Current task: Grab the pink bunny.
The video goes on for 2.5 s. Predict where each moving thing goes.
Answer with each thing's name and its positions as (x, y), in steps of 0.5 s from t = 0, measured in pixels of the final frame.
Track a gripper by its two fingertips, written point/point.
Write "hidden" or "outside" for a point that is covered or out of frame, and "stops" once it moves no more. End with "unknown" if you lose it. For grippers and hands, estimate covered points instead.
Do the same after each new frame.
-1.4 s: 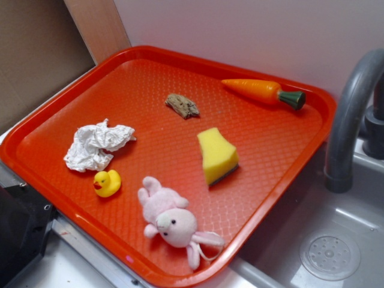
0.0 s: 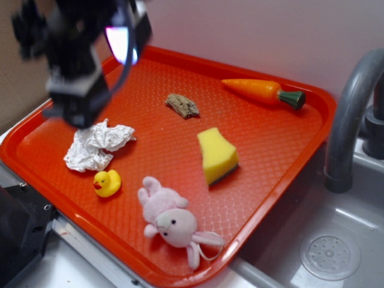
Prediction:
pink plush bunny: (174, 221) (174, 221) (174, 221) (175, 222) (179, 225) (166, 193)
black robot gripper: (89, 117)/(133, 60) (108, 160)/(157, 110) (127, 204)/(180, 160) (139, 229)/(190, 189) (154, 239)/(187, 202) (139, 215)/(166, 172)

